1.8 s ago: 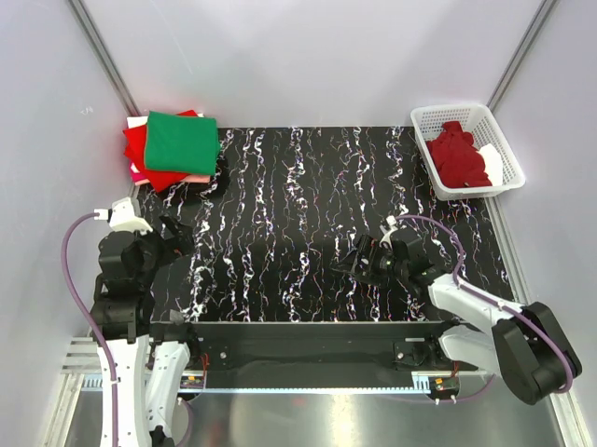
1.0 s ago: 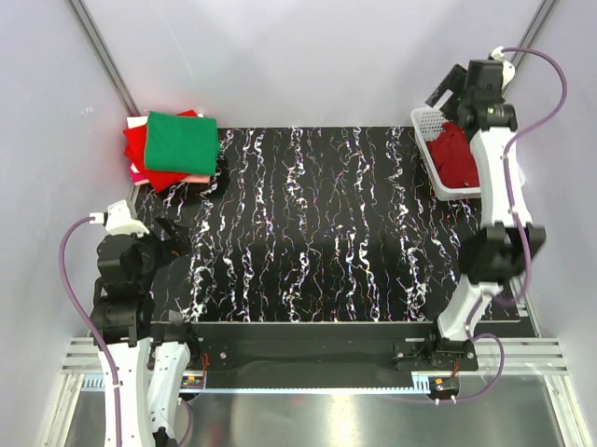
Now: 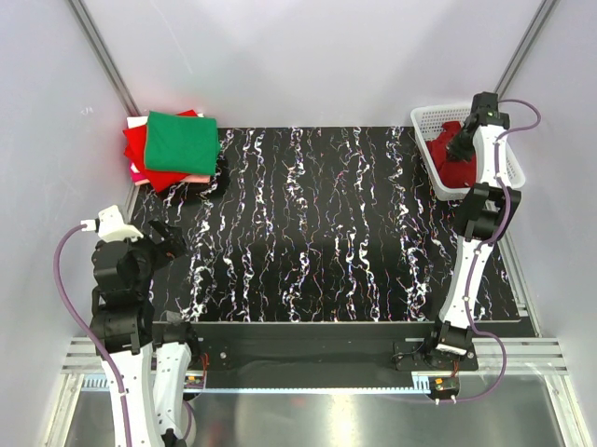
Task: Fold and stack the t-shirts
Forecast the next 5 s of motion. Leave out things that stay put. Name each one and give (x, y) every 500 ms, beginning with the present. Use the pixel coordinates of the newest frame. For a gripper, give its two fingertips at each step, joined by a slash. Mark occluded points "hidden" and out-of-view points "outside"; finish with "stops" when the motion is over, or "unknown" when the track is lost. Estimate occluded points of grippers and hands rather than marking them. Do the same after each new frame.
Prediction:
dark red t-shirt: (457, 157) (457, 157) (433, 132) (316, 166) (278, 253) (278, 253) (278, 253) (278, 253) (280, 250) (277, 249) (268, 253)
left gripper: (150, 222)/(180, 229) (150, 222)/(180, 229) (150, 222)/(180, 229) (150, 222)/(180, 229) (167, 214)/(192, 230) (230, 217)/(243, 240) (264, 251)/(266, 274) (273, 274)/(270, 285) (256, 251)/(254, 256) (209, 246)/(208, 251) (156, 263)/(156, 268)
right gripper: (448, 151)/(451, 155) (446, 157)/(450, 160) (424, 108)/(428, 113) (393, 95)/(418, 110) (377, 215)/(399, 229) (344, 266)/(369, 274) (341, 276)/(365, 280) (339, 280)/(363, 283) (341, 283)/(361, 285) (344, 286)/(360, 289) (347, 289)/(359, 292)

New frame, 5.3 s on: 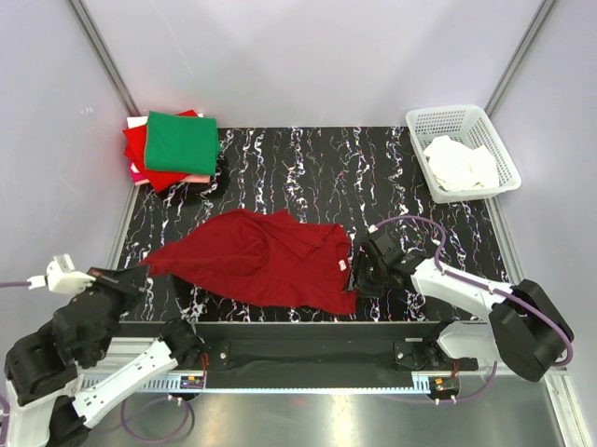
dark red t-shirt: (264, 258) (262, 259) (260, 261) (257, 264) (257, 264) (257, 264) (266, 266) (298, 255) (322, 246) (326, 244) (326, 244)
left gripper: (147, 265)/(147, 270) (143, 267)/(143, 271) (156, 264)/(156, 270) (172, 262)/(171, 268) (173, 262)/(172, 268) (173, 262)/(172, 268) (172, 262)/(171, 268) (204, 257)/(209, 275) (249, 255)/(256, 283) (264, 267)/(268, 291) (266, 285)/(265, 297)
right gripper: (346, 289)/(359, 292) (334, 271)/(347, 273) (313, 257)/(329, 258) (292, 245)/(310, 244) (264, 249)/(284, 246) (274, 250)/(280, 249) (291, 254)/(297, 252) (329, 242)/(335, 240) (351, 242)/(357, 240) (355, 247)/(372, 243) (355, 250)/(377, 246)

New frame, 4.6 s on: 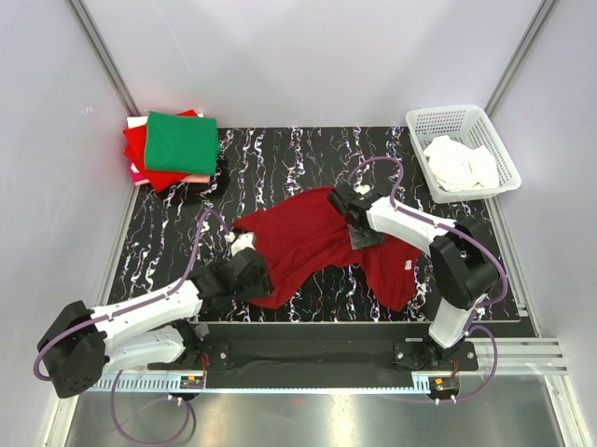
left gripper: (265, 271)/(267, 292) (266, 289)/(265, 299) (258, 292)/(256, 296) (240, 290)/(240, 301) (249, 296)/(250, 316) (273, 296)/(274, 319) (280, 299)/(276, 320) (268, 307)/(259, 319) (255, 307)/(250, 315) (248, 307)/(244, 314) (247, 309)/(243, 316)
right gripper: (354, 249)/(375, 244) (355, 251)/(378, 247) (355, 252)/(379, 249) (355, 256)/(380, 252) (357, 257)/(382, 253) (358, 256)/(383, 253) (358, 256)/(383, 252) (359, 256)/(384, 252) (366, 251)/(391, 249) (366, 241)/(391, 240) (358, 225)/(382, 225)

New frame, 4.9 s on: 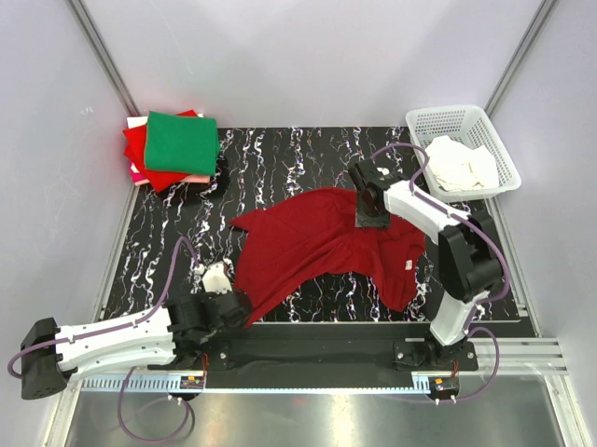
dark red t-shirt: (324, 246) (324, 246) (324, 246) (324, 246) (324, 246) (324, 246) (325, 244) (327, 240) (335, 227) (323, 232) (350, 242)
left gripper: (247, 309)/(243, 316) (246, 309)/(242, 316) (246, 309)/(242, 316) (247, 309)/(243, 316) (248, 309)/(244, 316) (249, 309)/(245, 316) (247, 304)/(244, 310) (244, 295)/(242, 300) (228, 252)/(227, 257) (194, 209)/(193, 212) (186, 187)/(186, 192)
right gripper: (357, 226)/(385, 226) (361, 223)/(374, 223) (362, 220)/(374, 220) (360, 218)/(381, 217) (362, 210)/(376, 209) (365, 210)/(373, 209) (371, 205)/(378, 204) (381, 197)/(388, 196) (411, 177)/(415, 181) (519, 174)/(522, 179) (497, 137)/(500, 141)

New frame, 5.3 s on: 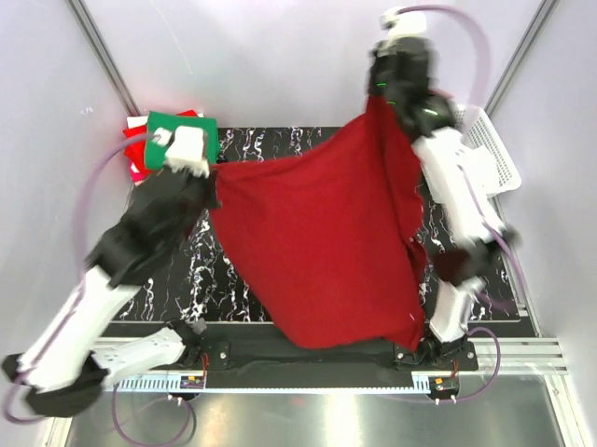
dark red t-shirt: (326, 237) (313, 239) (310, 239) (310, 239) (309, 239) (308, 235) stops
left gripper: (216, 173)/(216, 181) (202, 158)/(220, 156) (229, 213)/(249, 209) (235, 239)/(251, 236) (227, 239)/(241, 233) (221, 241)/(233, 235) (216, 247)/(228, 240) (215, 250)/(228, 242) (210, 250)/(224, 246) (221, 250)/(242, 274) (226, 265)/(232, 273)
right gripper: (372, 93)/(377, 96) (351, 125)/(368, 131) (353, 143)/(371, 149) (364, 157)/(377, 163) (366, 153)/(372, 158) (371, 133)/(377, 138) (354, 124)/(371, 136) (363, 184)/(386, 197) (398, 260)/(415, 276) (396, 269)/(407, 278) (412, 258)/(417, 264)

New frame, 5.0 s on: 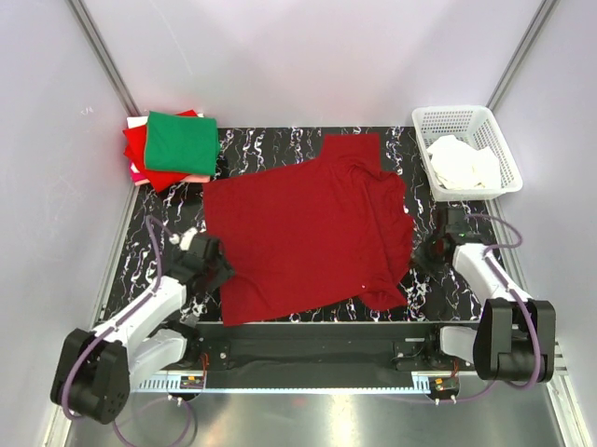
left gripper: (227, 266)/(231, 273) (211, 255)/(219, 269) (233, 261)/(249, 283) (242, 282)/(247, 288) (223, 264)/(229, 273) (216, 243)/(239, 273) (231, 250)/(252, 281) stops
right gripper: (413, 257)/(418, 263) (421, 246)/(435, 264) (406, 265)/(422, 280) (406, 272)/(415, 280) (405, 260)/(414, 268) (398, 264)/(419, 289) (389, 296)/(403, 307) (384, 297)/(400, 306) (385, 288)/(403, 300) (383, 284)/(393, 290) (373, 293)/(381, 298)

